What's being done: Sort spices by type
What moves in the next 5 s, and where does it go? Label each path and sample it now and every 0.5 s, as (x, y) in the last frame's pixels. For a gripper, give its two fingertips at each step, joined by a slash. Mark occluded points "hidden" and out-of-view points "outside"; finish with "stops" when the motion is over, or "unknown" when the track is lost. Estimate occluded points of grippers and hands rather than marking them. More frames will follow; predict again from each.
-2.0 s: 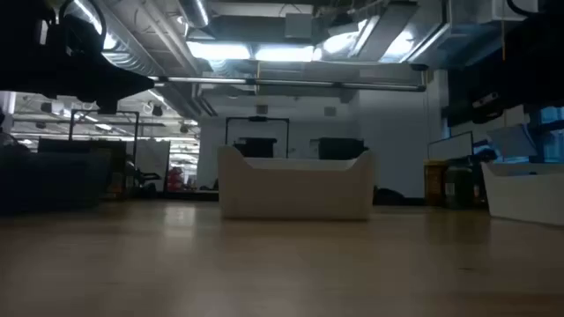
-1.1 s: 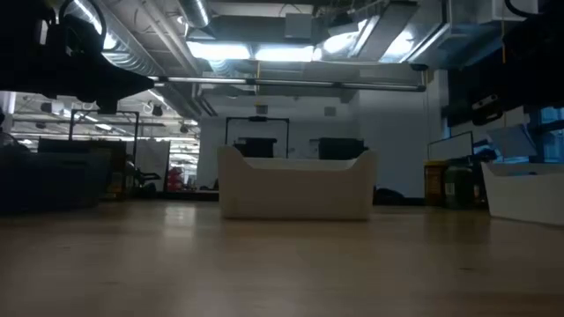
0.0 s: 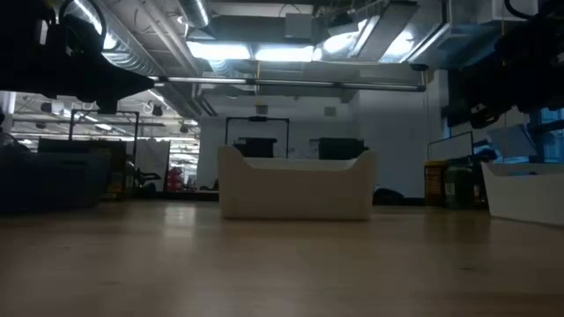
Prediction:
robot's left gripper: (152, 84)/(152, 84) (150, 41)/(150, 41) (155, 46)/(155, 46) (164, 35)/(164, 35) (164, 32)/(164, 32) (166, 38)/(166, 38) stops
robot's right gripper: (456, 92)/(456, 92) (439, 49)/(439, 50) (451, 54)/(451, 54) (452, 43)/(452, 43) (434, 66)/(434, 66) (439, 109)/(439, 109) (439, 118)/(443, 118) (444, 136)/(466, 133) (440, 154)/(464, 148) (445, 168)/(468, 159) (437, 172)/(460, 166)

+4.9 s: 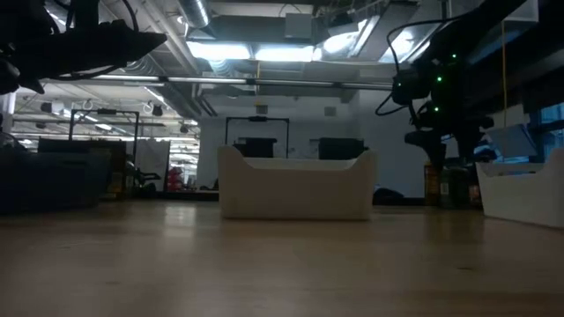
glass jar of green herbs: (455, 183) (449, 183) (444, 183) (440, 173) (445, 138) (473, 110) (501, 109) (513, 136) (514, 162) (512, 175) (511, 177)
robot's right gripper: (440, 171)/(463, 164) (432, 172)/(450, 168) (429, 174)/(444, 172) (426, 165)/(440, 163) (430, 125)/(443, 125) (461, 92)/(473, 98) (480, 83)/(490, 90) (499, 124)/(514, 123) (497, 151)/(516, 150) (489, 155)/(509, 154) (490, 158)/(514, 156)

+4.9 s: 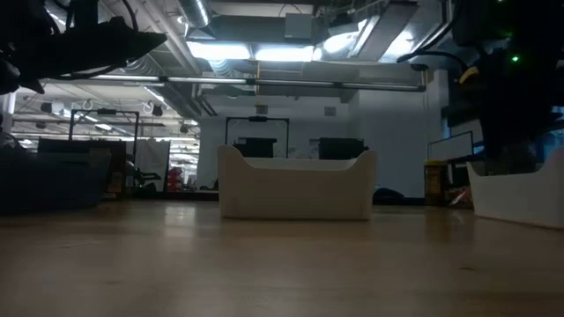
spice bottle with yellow lid: (436, 183) (436, 183) (436, 183) (436, 183) (436, 183) (436, 183) (436, 183) (436, 183) (436, 183) (422, 187) (412, 196)
robot's right gripper: (490, 158)/(512, 156) (489, 130)/(514, 128) (445, 92)/(465, 95) (431, 97)/(458, 98) (416, 93)/(443, 93) (417, 118)/(445, 112) (421, 141)/(448, 136) (426, 157)/(454, 150) (414, 161)/(442, 157) (415, 170)/(442, 165) (407, 172)/(431, 170)

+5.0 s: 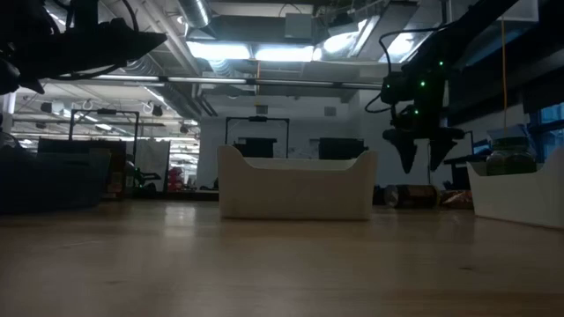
spice bottle with yellow lid: (412, 196) (412, 196) (413, 196) (414, 196) (406, 171) (385, 136) (345, 96) (328, 91) (317, 94) (306, 97) (306, 97)
robot's left gripper: (166, 37)/(166, 37) (166, 37)/(166, 37) (166, 37)/(166, 37) (166, 37)/(166, 37) (166, 37)/(166, 37) (168, 46)/(171, 44) (200, 58)/(203, 52) (245, 67)/(246, 58) (269, 66)/(271, 57) (270, 61)/(272, 54) (268, 67)/(274, 54)
robot's right gripper: (407, 172)/(431, 170) (409, 174)/(419, 173) (410, 197)/(410, 190) (416, 208)/(415, 203) (410, 193)/(413, 191) (375, 141)/(380, 142) (330, 99)/(334, 104) (308, 93)/(311, 101) (295, 98)/(300, 105) stops

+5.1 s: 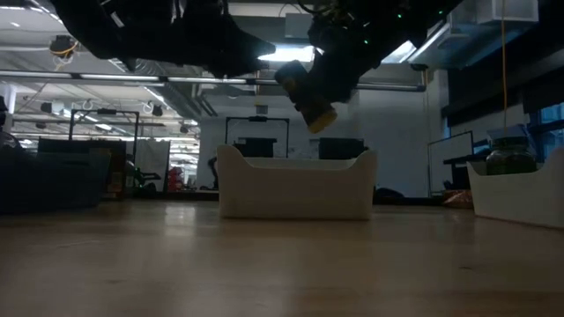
spice bottle with yellow lid: (306, 97) (296, 89) (290, 85) (291, 86) (290, 85) (277, 72) (261, 46) (248, 10) (249, 7) stops
robot's left gripper: (269, 62)/(274, 50) (269, 61)/(275, 43) (283, 73)/(290, 51) (283, 77)/(288, 60) (284, 73)/(288, 61) (278, 66)/(281, 55) (248, 33)/(248, 20) outside outside stops
robot's right gripper: (293, 100)/(297, 107) (276, 88)/(281, 96) (276, 86)/(280, 95) (277, 87)/(281, 96) (276, 87)/(281, 97) (318, 75)/(320, 88) (339, 86)/(339, 98) (306, 42)/(305, 63) (298, 30)/(300, 53) (279, 13)/(281, 46) outside/(265, 23)

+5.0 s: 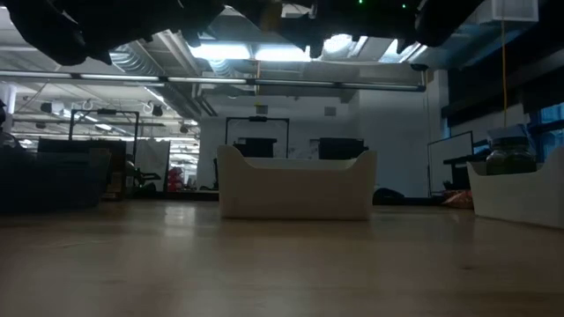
spice bottle with yellow lid: (251, 4) (252, 1) (252, 0) (252, 0) (252, 0) (253, 1) (260, 1) (280, 21) (299, 54) (299, 55) (294, 48)
robot's left gripper: outside outside outside outside outside outside outside (224, 12)/outside (251, 39)/(251, 33) (268, 55)/(268, 53) (271, 62)/(271, 60)
robot's right gripper: outside/(265, 23) outside/(260, 18) outside/(258, 13) outside/(258, 13) outside/(251, 12) outside/(242, 6) outside/(246, 8) (279, 16)/(283, 29) (304, 56)/(307, 67) (303, 53)/(305, 64) (294, 35)/(298, 48)

